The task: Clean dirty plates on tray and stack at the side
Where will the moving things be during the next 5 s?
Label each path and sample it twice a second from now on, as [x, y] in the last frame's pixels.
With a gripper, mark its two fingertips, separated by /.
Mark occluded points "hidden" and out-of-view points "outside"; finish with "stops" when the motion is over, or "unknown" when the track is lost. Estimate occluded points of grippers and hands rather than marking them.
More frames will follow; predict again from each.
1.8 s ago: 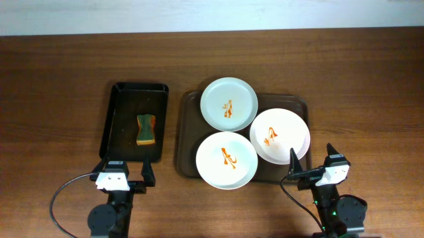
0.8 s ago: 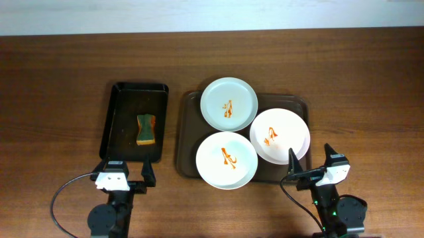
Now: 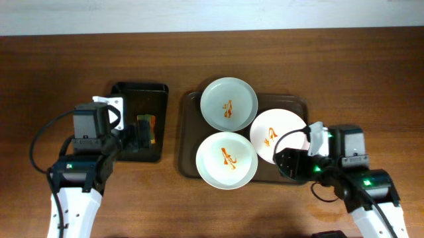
green and yellow sponge: [146, 130] [146, 130] [146, 130] [146, 128] [170, 139] [168, 101] [151, 76] [188, 131] [227, 152] [225, 153] [181, 137]
small black basin: [134, 122] [134, 122] [134, 122] [134, 122] [150, 126] stops
white plate: [227, 160] [227, 160] [228, 161] [228, 162] [228, 162] [227, 159] [227, 159] [227, 160] [227, 160] [227, 160] [235, 157]
robot's left gripper: [109, 127]/[145, 124] [138, 128]/[160, 127] [140, 127]/[156, 127] [146, 124]/[146, 124] [174, 136]/[174, 136] [162, 97]/[162, 97] [145, 76]/[145, 76] [187, 127]/[187, 127] [236, 154]/[236, 154] [235, 160]/[235, 160] [186, 123]/[186, 123]
robot's right gripper: [276, 157]/[299, 160] [254, 167]/[259, 168] [256, 167]/[256, 168] [256, 168]/[257, 168] [257, 169]/[257, 169] [255, 165]/[255, 165] stops

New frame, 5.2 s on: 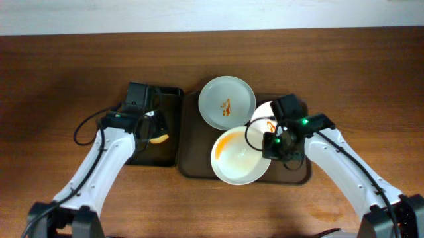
green and yellow sponge: [158, 129] [158, 130] [158, 130] [158, 130] [158, 130] [164, 131] [198, 139] [220, 152] [200, 132] [160, 125] [161, 133]
white plate: [240, 155] [238, 127] [285, 123] [351, 135] [356, 136] stops
pale blue plate: [227, 103] [227, 103] [227, 103] [227, 103] [226, 104] [224, 113] [217, 141] [216, 146] [216, 146] [222, 130] [238, 114]
pale pink plate: [279, 128] [280, 128] [280, 128] [280, 128] [280, 128] [279, 132] [279, 141] stops
robot's left gripper: [156, 123]/[156, 123] [155, 126]/[155, 126] [155, 125]/[155, 125] [155, 125]/[155, 125] [156, 125]/[156, 125] [156, 124]/[156, 124] [185, 129]/[185, 129] [226, 152]/[226, 152] [191, 128]/[191, 128] [156, 121]/[156, 121] [157, 129]/[157, 129]
robot's right gripper: [270, 154]/[270, 155] [259, 122]/[260, 122] [334, 118]/[334, 118] [355, 131]/[365, 140] [250, 91]/[264, 89] [252, 114]/[252, 114] [244, 145]/[244, 145] [244, 145]/[244, 145] [245, 146]/[245, 146] [250, 124]/[251, 124] [265, 101]/[265, 101]

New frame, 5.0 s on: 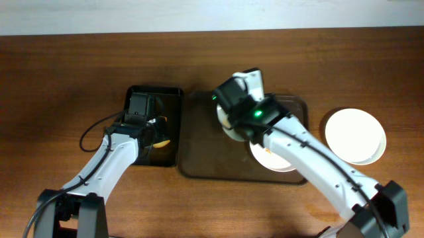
green and yellow sponge: [161, 133] [161, 133] [161, 133] [162, 132] [178, 132] [224, 144] [235, 148] [211, 131] [204, 128] [218, 136] [203, 116]
pale blue plate: [238, 114] [354, 116] [355, 136] stops
pale pink plate: [280, 143] [280, 143] [280, 143] [274, 144] [248, 145] [232, 141] [231, 140] [231, 139] [229, 141] stops
robot's left gripper: [157, 129]/[157, 129] [157, 129]/[157, 129] [157, 129]/[157, 129] [157, 130]/[157, 130] [174, 119]/[174, 119] [223, 140]/[223, 140] [239, 149]/[239, 149] [205, 130]/[205, 130] [204, 122]/[204, 122] [208, 129]/[208, 129] [194, 110]/[194, 110]
robot's right gripper: [265, 101]/[265, 101] [384, 130]/[384, 131] [341, 132]/[355, 144] [293, 159]/[301, 164] [264, 148]/[264, 148] [259, 146]/[259, 146] stops

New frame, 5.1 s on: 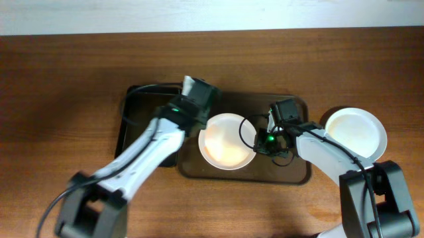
green and yellow sponge: [201, 114] [159, 119] [157, 128] [159, 128] [156, 128] [153, 131] [157, 136] [160, 130] stops
pale pink plate: [228, 141] [263, 122] [284, 107] [283, 108] [286, 111] [311, 120] [353, 129] [358, 138] [356, 136] stops
robot's left gripper: [187, 107]/[187, 107] [157, 118]/[157, 118] [161, 124]/[161, 124] [150, 130]/[150, 130] [151, 129]/[151, 129] [155, 126]/[155, 126] [159, 129]/[159, 129] [160, 128]/[160, 128] [153, 118]/[166, 118] [138, 128]/[169, 127] [126, 137]/[162, 137]
robot's right gripper: [257, 147]/[257, 147] [304, 119]/[304, 119] [304, 106]/[304, 106] [302, 107]/[302, 107] [299, 108]/[299, 108] [337, 125]/[338, 125] [379, 149]/[379, 149] [370, 141]/[381, 154] [351, 137]/[362, 148] [281, 139]/[311, 140] [297, 147]/[334, 143]

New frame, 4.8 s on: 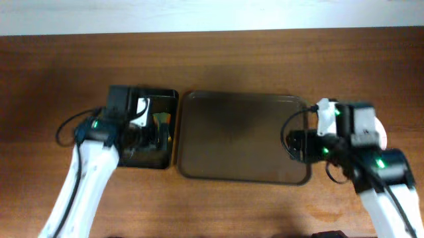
robot's left gripper: [132, 135]/[166, 134] [121, 141]/[158, 142] [121, 141]/[158, 142] [121, 141]/[158, 142] [121, 141]/[158, 142] [121, 141]/[158, 142] [113, 144]/[150, 144] [104, 149]/[141, 147] [109, 150]/[146, 151] stops
robot's right gripper: [288, 139]/[323, 137] [302, 155]/[340, 151] [317, 158]/[360, 151] [292, 148]/[328, 140] [287, 153]/[322, 144] stops

